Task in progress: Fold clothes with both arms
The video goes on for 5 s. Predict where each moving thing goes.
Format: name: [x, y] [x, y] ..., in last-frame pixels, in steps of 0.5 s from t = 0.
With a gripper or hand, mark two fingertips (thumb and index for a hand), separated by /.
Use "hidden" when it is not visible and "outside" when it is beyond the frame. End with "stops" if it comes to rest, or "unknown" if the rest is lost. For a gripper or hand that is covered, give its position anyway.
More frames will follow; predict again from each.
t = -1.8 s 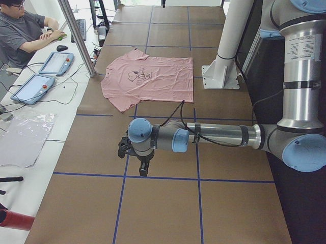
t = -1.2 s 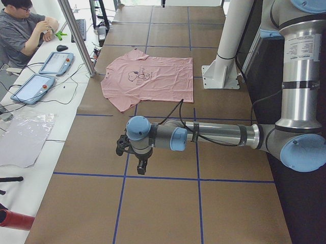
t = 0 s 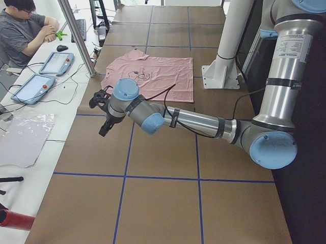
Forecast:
hand on the left: [52, 28]/[55, 32] [52, 29]/[55, 32] [52, 29]/[55, 32] [52, 29]/[56, 32] [52, 29]/[56, 32] [46, 26]/[49, 27] [39, 22]/[41, 21] [34, 19]/[36, 17] [40, 22]/[43, 22] [47, 25]/[49, 27] [52, 28]/[55, 31]
robot's left gripper: [103, 132]/[114, 118] [98, 120]/[110, 108] [108, 117]/[119, 106] stops
robot's right gripper: [146, 5]/[145, 0] [137, 11]/[137, 7] [132, 29]/[133, 25] [132, 44]/[133, 40] [135, 49]/[136, 45] [135, 50]/[136, 46] [136, 51]/[137, 47] [136, 51]/[137, 48] [135, 50]/[135, 50] [131, 53]/[131, 53] [131, 62]/[132, 61]

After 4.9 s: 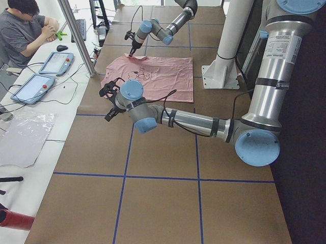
robot's left gripper: [109, 118]/[121, 106] [109, 118]/[121, 106] [112, 115]/[121, 104] [113, 110]/[117, 100] [115, 110]/[117, 103] [119, 112]/[121, 107] [120, 113]/[121, 108] [121, 112]/[122, 109] [122, 111]/[122, 110] [122, 103]/[122, 103] [122, 87]/[122, 87]
robot's right gripper: [131, 61]/[131, 61] [130, 64]/[132, 60] [128, 52]/[129, 45] [132, 28]/[131, 23] [136, 20]/[135, 15] stops

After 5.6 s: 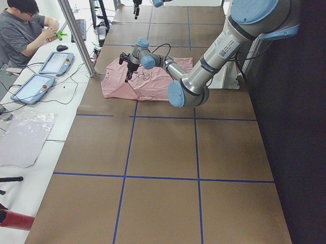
robot's left gripper: [126, 82]/[126, 82] [126, 83]/[127, 79] [134, 78]/[137, 69] [154, 76]/[157, 67] [171, 82]/[173, 72] [184, 95]/[184, 88] [189, 102]/[188, 97] [190, 104]/[189, 100] [192, 104]/[191, 100] [192, 103]/[192, 100] [192, 101]/[192, 101]
robot's right gripper: [136, 20]/[135, 15] [136, 21]/[135, 16] [141, 26]/[141, 22] [162, 35]/[163, 31] [179, 47]/[180, 43] [187, 52]/[188, 48] [189, 53]/[189, 49] [190, 54]/[190, 50] stops

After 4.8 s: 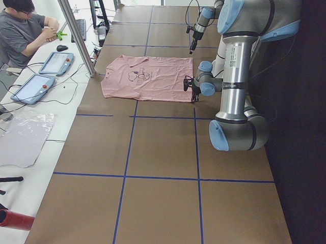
pink printed T-shirt: [149, 79] [149, 79] [148, 78] [148, 78] [148, 78] [152, 78] [156, 77] [159, 77] [153, 79] [151, 80] [149, 80]
robot's left gripper: [192, 101]/[192, 101] [192, 99]/[192, 99] [192, 99]/[192, 99] [192, 99]/[192, 99] [192, 99]/[192, 99] [193, 95]/[193, 95] [202, 72]/[202, 72] [194, 61]/[194, 61] [163, 68]/[163, 68] [142, 79]/[143, 78] [131, 93]/[131, 92]
robot's right gripper: [190, 54]/[191, 50] [192, 58]/[193, 55] [193, 60]/[193, 57] [193, 60]/[193, 58] [192, 59]/[192, 59] [191, 55]/[191, 55] [196, 37]/[196, 37] [193, 31]/[193, 31] [170, 35]/[170, 35] [149, 44]/[149, 44] [137, 53]/[137, 53]

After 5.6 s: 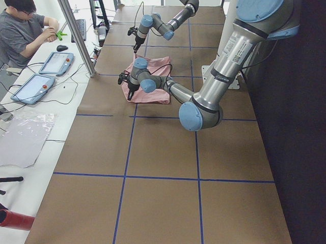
pink printed T-shirt: [147, 81] [147, 81] [147, 81] [147, 81] [147, 81] [147, 81] [147, 81] [147, 81] [145, 83] [144, 85] [142, 87]
robot's left gripper: [130, 100]/[130, 100] [130, 98]/[130, 98] [130, 98]/[130, 97] [131, 97]/[135, 90] [144, 97]/[147, 87] [158, 98]/[159, 92] [162, 100]/[163, 94] [165, 102]/[166, 97] [166, 101]/[166, 100] [160, 105]/[160, 105] [129, 112]/[129, 112]
robot's right gripper: [135, 53]/[135, 53] [135, 53]/[135, 53] [135, 53]/[135, 53] [135, 54]/[137, 50] [140, 49]/[141, 43] stops

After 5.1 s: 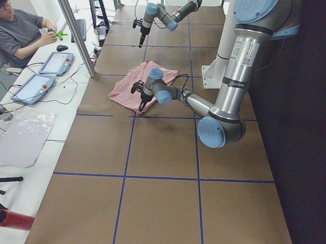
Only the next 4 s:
pink printed T-shirt: [142, 87] [132, 94] [129, 97] stops
robot's left gripper: [125, 112]/[125, 112] [100, 113]/[100, 113] [98, 115]/[103, 110] [100, 114]/[108, 105] stops
robot's right gripper: [140, 48]/[142, 42] [140, 47]/[141, 42] [137, 50]/[140, 45] [132, 63]/[134, 60] [133, 72]/[135, 69] [133, 77]/[135, 73] [135, 77]/[136, 75] [136, 76]/[136, 76] [138, 74]/[138, 74]

